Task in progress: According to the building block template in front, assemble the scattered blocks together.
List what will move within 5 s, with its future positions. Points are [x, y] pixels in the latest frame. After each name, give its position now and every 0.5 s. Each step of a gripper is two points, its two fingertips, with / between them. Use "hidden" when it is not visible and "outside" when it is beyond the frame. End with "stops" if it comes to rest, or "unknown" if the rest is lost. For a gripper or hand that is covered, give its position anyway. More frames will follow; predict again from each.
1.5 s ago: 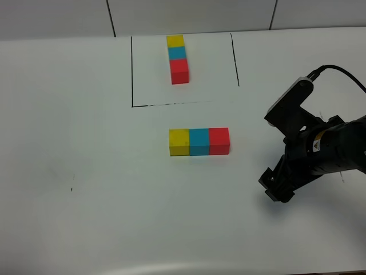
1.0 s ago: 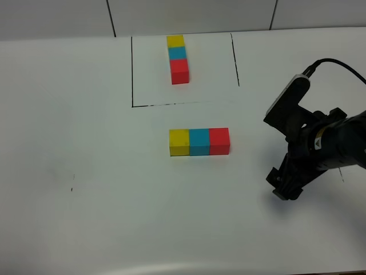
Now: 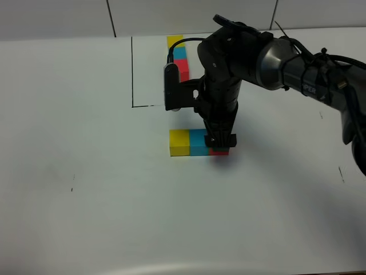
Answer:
yellow block: [180, 142] [180, 142] [180, 142] [180, 142] [180, 139] [181, 128] [188, 117] hidden hidden hidden hidden
blue block: [199, 142] [199, 142] [199, 142] [199, 142] [200, 140] [200, 134] [201, 132] [204, 132] stops
red block: [219, 142] [219, 142] [219, 142] [219, 142] [220, 141] [219, 141] [212, 148] [208, 150] [206, 151] stops
black robot gripper: [221, 150]/[218, 131] [217, 155]/[214, 130] [213, 160]/[211, 130] [209, 164]/[208, 130] [206, 163]/[207, 131] [198, 155]/[208, 127] [193, 143]/[216, 128] [192, 143]/[218, 137] [192, 144]/[218, 140] [191, 144]/[220, 141] [186, 138]/[227, 132]

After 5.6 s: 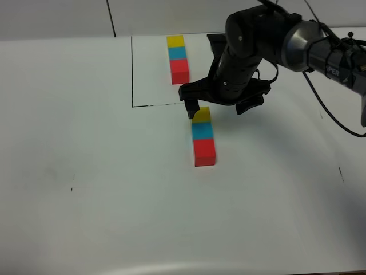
black robot gripper: [191, 119]/[239, 114] [238, 110]/[270, 108] [286, 101]/[301, 102] [317, 107]/[335, 118] outside outside outside outside outside outside outside

